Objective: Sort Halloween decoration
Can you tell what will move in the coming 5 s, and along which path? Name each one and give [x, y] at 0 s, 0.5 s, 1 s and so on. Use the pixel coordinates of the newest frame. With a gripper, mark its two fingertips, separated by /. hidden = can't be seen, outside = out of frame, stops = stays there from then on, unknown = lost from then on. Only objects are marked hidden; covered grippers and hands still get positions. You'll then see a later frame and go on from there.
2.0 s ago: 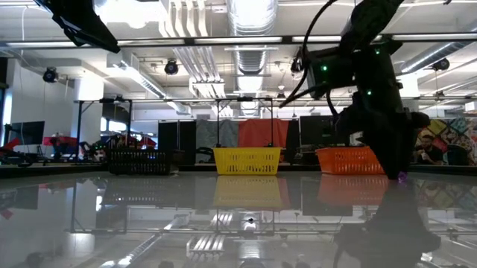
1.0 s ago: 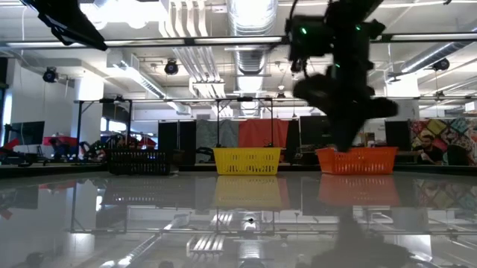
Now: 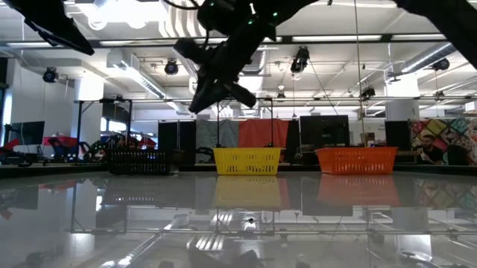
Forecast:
robot's left gripper: [92, 54]/[89, 49] [94, 54]/[92, 50] [94, 54]/[93, 50] [95, 55]/[94, 51] [86, 60]/[85, 53] [64, 73]/[61, 63] [30, 89]/[23, 75] outside outside outside outside
robot's right gripper: [196, 110]/[196, 110] [173, 120]/[173, 120] [169, 134]/[169, 134] [165, 129]/[170, 133] [150, 97]/[155, 104] [176, 49]/[181, 56] [212, 50]/[218, 55] [227, 60]/[233, 64] [229, 61]/[235, 65] [234, 63]/[240, 66] [233, 60]/[238, 64]

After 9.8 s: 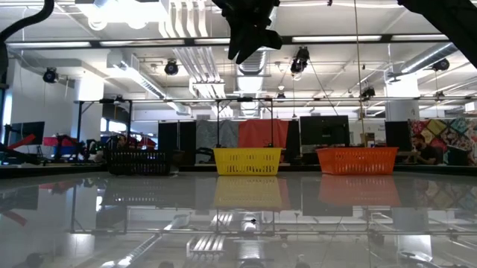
small purple decoration: hidden hidden hidden hidden [79, 97] [127, 112] [134, 135] hidden hidden hidden hidden
robot's left gripper: outside outside outside outside [84, 90]/[84, 90] [126, 110]/[126, 110] [133, 132]/[133, 132] [143, 138]/[143, 137] [146, 103]/[146, 101] [144, 41]/[143, 37] [130, 22]/[130, 17]
robot's right gripper: [232, 59]/[238, 63] [232, 58]/[238, 63] [232, 58]/[237, 63] [232, 58]/[237, 63] [232, 58]/[237, 63] [232, 58]/[237, 63] [232, 58]/[238, 63] [231, 58]/[238, 63] [235, 51]/[239, 55] [220, 7]/[222, 14] outside

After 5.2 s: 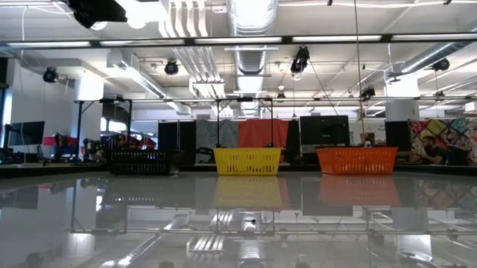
robot's left gripper: [128, 21]/[127, 16] [130, 32]/[130, 26] [134, 39]/[135, 32] [133, 45]/[135, 39] [133, 46]/[135, 39] [134, 44]/[136, 37] [135, 42]/[136, 35] [134, 48]/[135, 40] [134, 47]/[135, 40] [136, 40]/[137, 33] [139, 69]/[140, 62]
robot's right gripper: outside outside outside outside outside/[393, 7] [376, 17]/[373, 26] [367, 62]/[364, 69] [371, 80]/[367, 86] [370, 89]/[368, 97] stops

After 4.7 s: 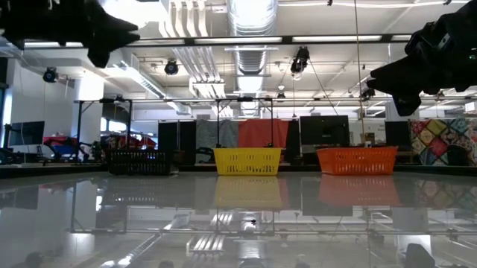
robot's left gripper: [139, 35]/[138, 27] [136, 84]/[138, 78] [131, 106]/[134, 101] [124, 117]/[128, 112] [122, 97]/[126, 92] stops
robot's right gripper: [370, 90]/[368, 97] [370, 90]/[368, 97] [370, 90]/[367, 97] [370, 89]/[367, 96] [370, 89]/[367, 96] [370, 90]/[367, 97] [370, 74]/[367, 82] stops

